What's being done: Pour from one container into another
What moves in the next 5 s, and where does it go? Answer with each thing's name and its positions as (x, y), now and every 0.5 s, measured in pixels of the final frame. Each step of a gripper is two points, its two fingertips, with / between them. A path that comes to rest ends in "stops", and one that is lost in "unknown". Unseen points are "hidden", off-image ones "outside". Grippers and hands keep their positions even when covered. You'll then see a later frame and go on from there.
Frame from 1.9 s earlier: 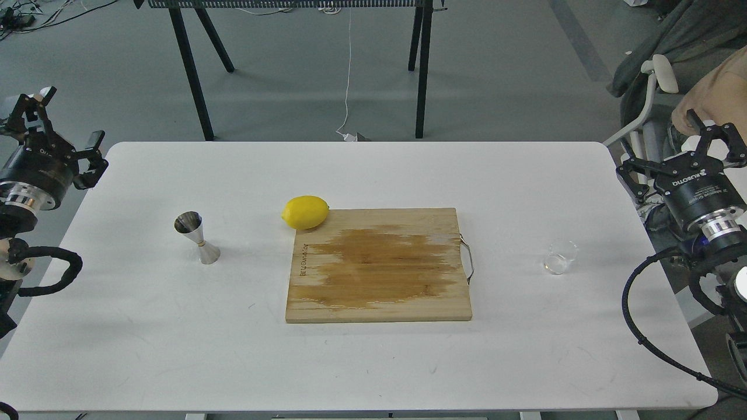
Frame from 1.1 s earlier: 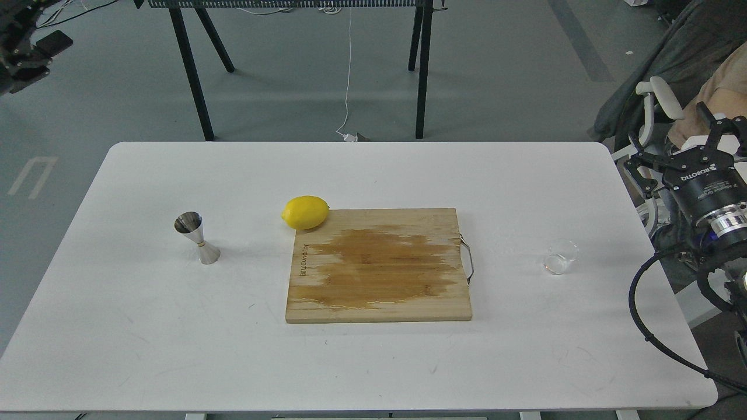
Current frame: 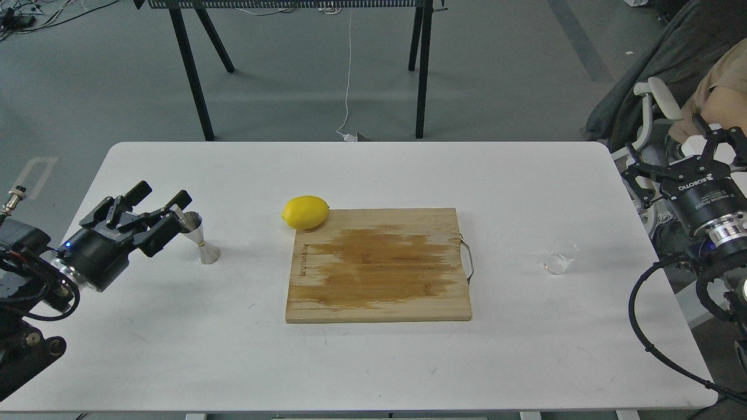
steel jigger: (197, 238) (197, 238) (197, 238) (197, 238) (197, 238) (197, 238) (196, 237) (196, 224) (236, 142) (357, 194) (387, 230)
robot's left gripper: (186, 193)/(149, 183) (189, 241)/(151, 232) (206, 256)/(169, 251) (224, 243)/(188, 238) (233, 236)/(197, 231) (230, 234)/(202, 230) (216, 232)/(206, 231) (210, 228)/(206, 228) (253, 126)/(248, 125) (391, 184)/(387, 181) (412, 228)/(408, 225)
robot's right gripper: (696, 116)/(633, 141) (696, 117)/(633, 143) (702, 115)/(638, 141) (704, 114)/(641, 140) stops

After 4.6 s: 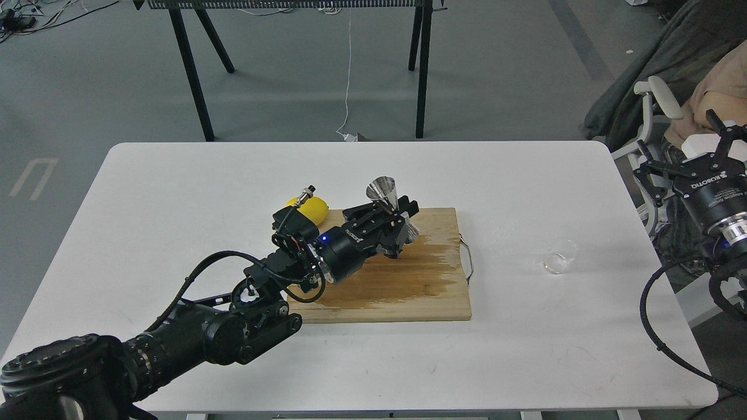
steel jigger: (393, 210) (384, 239) (371, 245) (370, 250) (372, 257) stops
robot's left gripper: (414, 204)/(410, 202) (405, 239)/(401, 236) (392, 245)/(386, 241) (394, 248)/(383, 240) (400, 256)/(375, 239) (404, 266)/(373, 245) (403, 272)/(372, 251) (403, 272)/(372, 252) (397, 271)/(366, 250) (386, 276)/(356, 255) (353, 280)/(324, 260)

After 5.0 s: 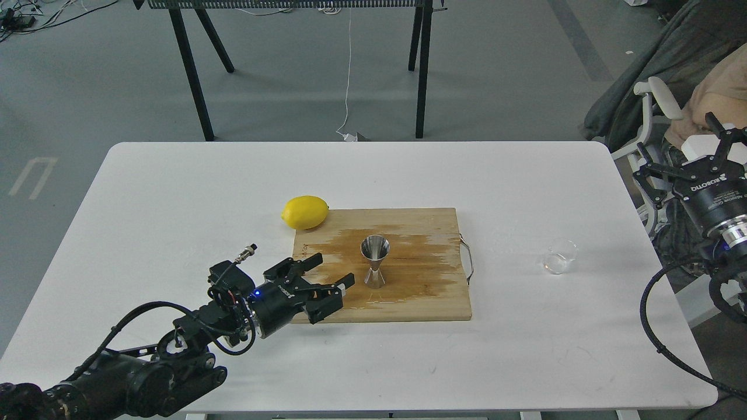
robot's left gripper: (355, 281)/(326, 261) (266, 204)/(247, 218) (51, 99)/(84, 141) (8, 98)/(56, 137) (27, 110)/(73, 149) (32, 119)/(76, 157) (37, 127)/(79, 165) (37, 127)/(79, 165) (38, 128)/(79, 166) (38, 130)/(79, 168) (39, 134)/(80, 172)
robot's right gripper: (709, 115)/(645, 142) (699, 117)/(637, 144) (664, 109)/(602, 134) (654, 174)/(600, 180) (627, 179)/(576, 188) (611, 223)/(564, 231) (602, 241)/(557, 249) (590, 247)/(546, 256) (586, 259)/(543, 268) (585, 254)/(542, 262) (584, 250)/(542, 258)

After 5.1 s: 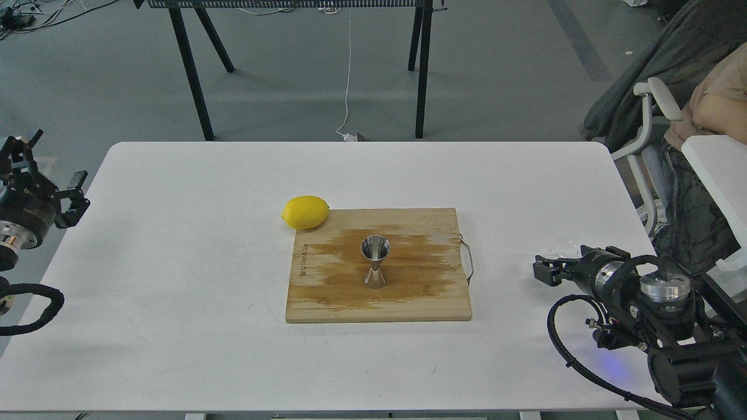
small clear glass beaker: (560, 257) (560, 257) (560, 257) (559, 256) (559, 254) (525, 218) (488, 179) (416, 162) (389, 183) (374, 197) (378, 204)
robot's right gripper: (583, 249)/(542, 258) (580, 250)/(544, 258) (576, 251)/(545, 257) (569, 254)/(545, 259) (569, 255)/(547, 260) (566, 250)/(544, 256) (525, 171)/(504, 183) (425, 143)/(412, 165) (393, 163)/(388, 187) (375, 172)/(376, 195) (380, 182)/(384, 203)

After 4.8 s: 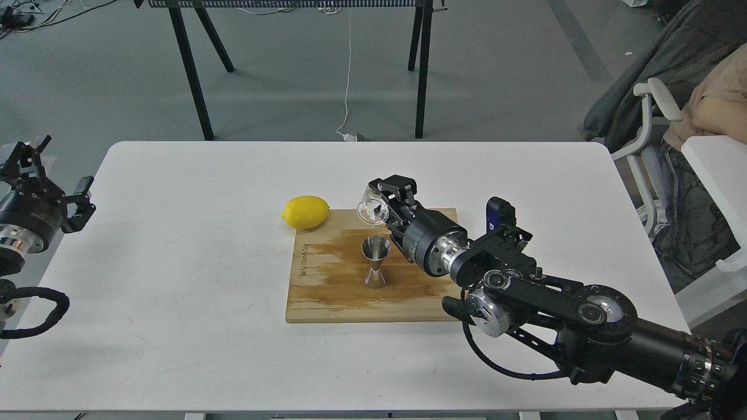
small clear glass beaker: (373, 205) (390, 202) (385, 213) (376, 220) (370, 223) (370, 223) (368, 223) (373, 218) (371, 220) (370, 220) (377, 209)
robot's right gripper: (374, 182)/(378, 203) (389, 181)/(393, 202) (384, 192)/(390, 212) (373, 199)/(380, 218) (366, 201)/(375, 219) (365, 200)/(375, 217) (360, 204)/(372, 219) (367, 202)/(380, 216) (362, 205)/(376, 217) (359, 209)/(374, 219) (357, 209)/(373, 218)

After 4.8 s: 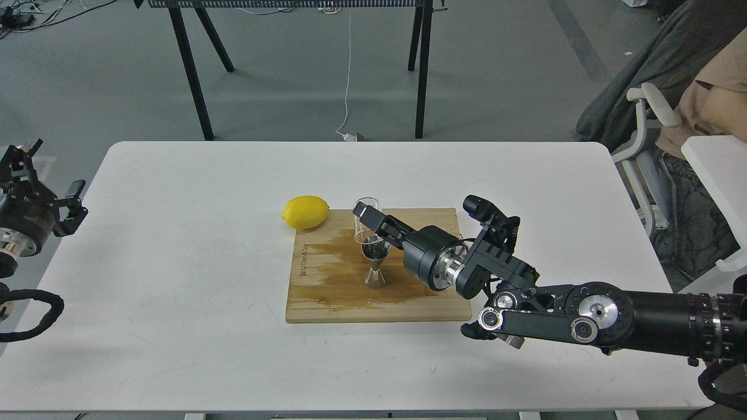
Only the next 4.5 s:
small clear glass beaker: (369, 220) (389, 195) (475, 176) (571, 199) (569, 244) (561, 255) stops
robot's right gripper: (358, 208)/(373, 217) (373, 189)/(387, 202) (475, 129)/(462, 151) (591, 202)/(567, 207) (576, 254)/(554, 256) (576, 254)/(547, 256) (580, 254)/(536, 259) (585, 229)/(540, 236) (613, 134)/(560, 157) (629, 139)/(574, 161)

